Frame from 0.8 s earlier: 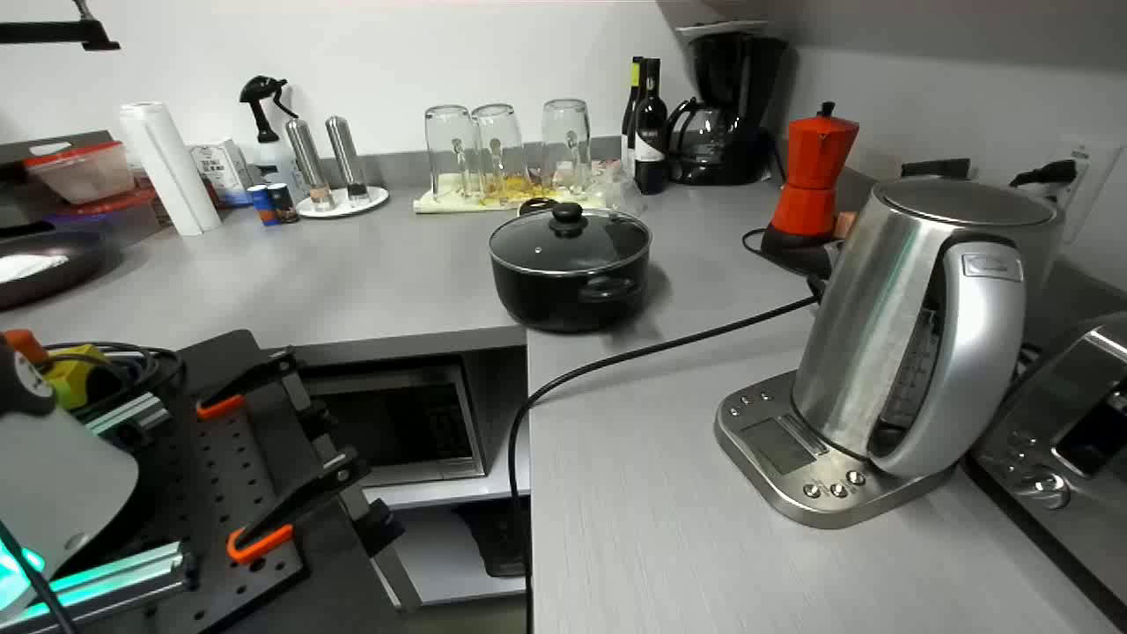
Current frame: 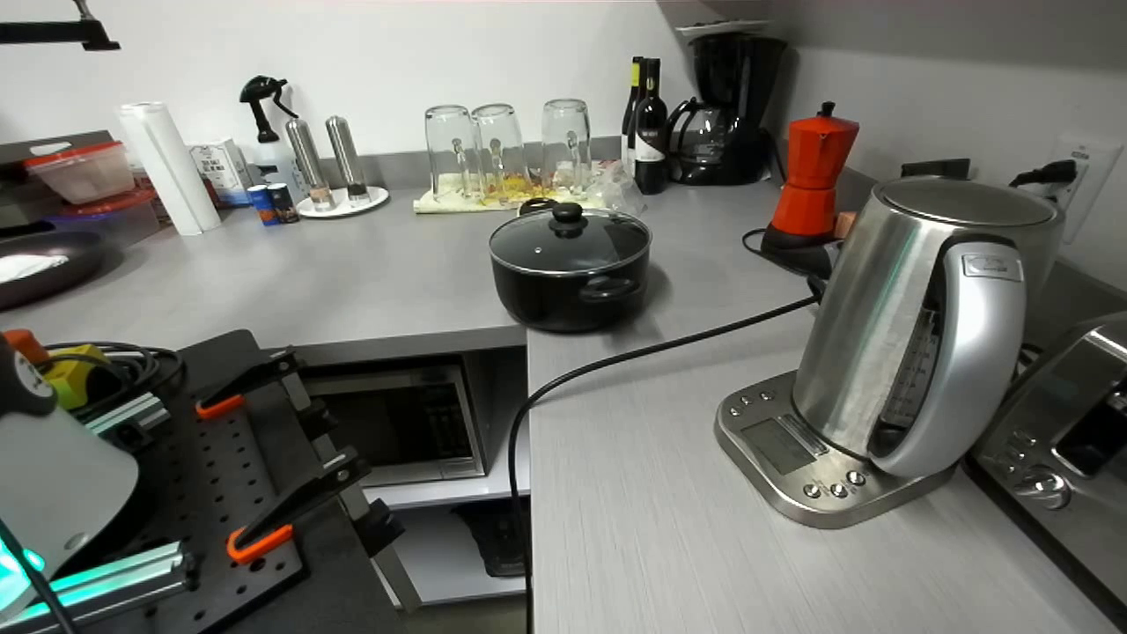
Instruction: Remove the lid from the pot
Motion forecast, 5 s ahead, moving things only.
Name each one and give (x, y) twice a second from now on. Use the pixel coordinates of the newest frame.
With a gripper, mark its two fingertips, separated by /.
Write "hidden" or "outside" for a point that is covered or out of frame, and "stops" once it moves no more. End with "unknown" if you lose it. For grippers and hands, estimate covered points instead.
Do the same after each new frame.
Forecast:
gripper: outside outside outside (449, 57)/(404, 63) (517, 116)/(466, 114) (544, 149)/(492, 144) (564, 176)/(513, 169) (583, 197)/(532, 189) (588, 214)/(537, 204) (587, 220)/(540, 211) (578, 221)/(551, 216)

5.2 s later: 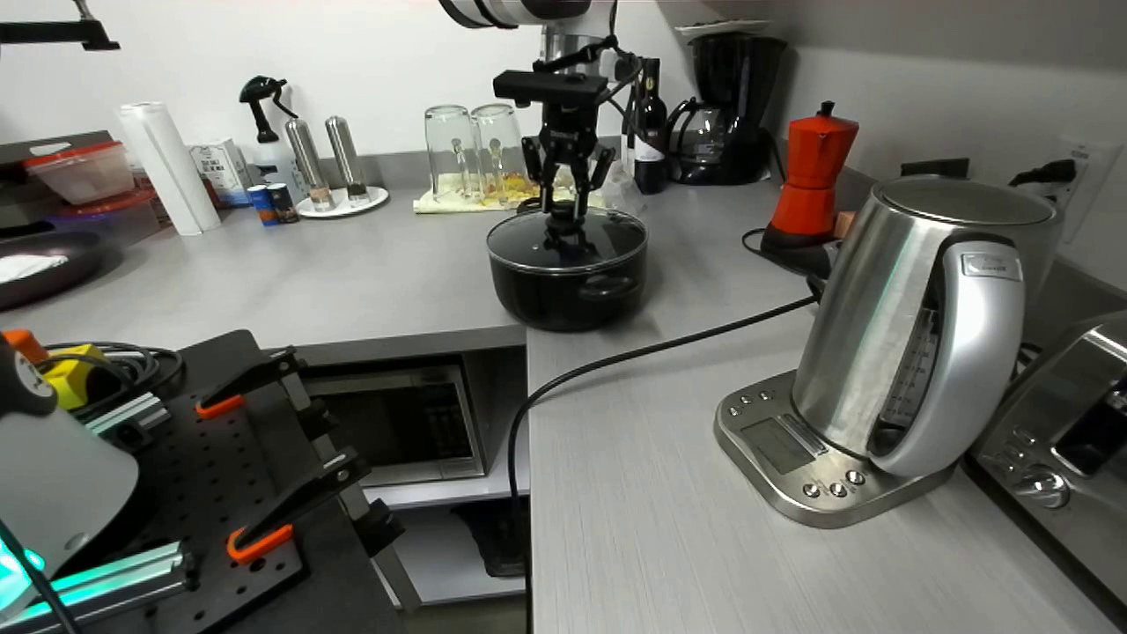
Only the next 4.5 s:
glass pot lid with black knob: (565, 238) (540, 205) (485, 212) (428, 222) (378, 235) (373, 266) (371, 291) (376, 298) stops
gripper: (577, 219)/(550, 214) (554, 184)/(526, 181) (486, 168)/(457, 166) (424, 183)/(393, 182) (390, 209)/(358, 211) (383, 236)/(352, 241) (385, 273)/(354, 280) (388, 282)/(360, 289) (392, 279)/(365, 287) (397, 275)/(366, 284)

